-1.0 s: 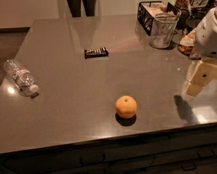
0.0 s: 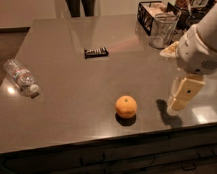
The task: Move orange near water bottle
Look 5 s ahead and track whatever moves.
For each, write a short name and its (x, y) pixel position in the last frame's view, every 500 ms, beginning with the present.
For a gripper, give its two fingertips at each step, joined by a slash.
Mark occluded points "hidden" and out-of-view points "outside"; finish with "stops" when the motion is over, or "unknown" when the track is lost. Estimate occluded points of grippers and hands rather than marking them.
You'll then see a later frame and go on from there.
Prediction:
orange: (126, 107) (126, 107) (126, 107) (126, 107) (126, 107) (125, 106) (118, 95) (105, 84) (87, 79) (72, 78) (58, 79)
robot gripper: (172, 113)/(161, 53) (160, 121)/(149, 62) (148, 128)/(137, 71) (138, 133)/(129, 80) (135, 132)/(126, 87) (131, 119)/(126, 98) (123, 107)/(118, 87) (109, 96)/(106, 76) (92, 90)/(89, 71) (76, 89)/(74, 70) (63, 90)/(60, 71)

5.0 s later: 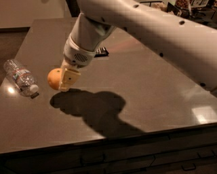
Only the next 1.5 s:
orange: (58, 79) (54, 81) (53, 83) (51, 84)
robot gripper: (63, 90)/(60, 71) (58, 91)/(56, 73) (56, 93)/(55, 75) (54, 94)/(53, 76)

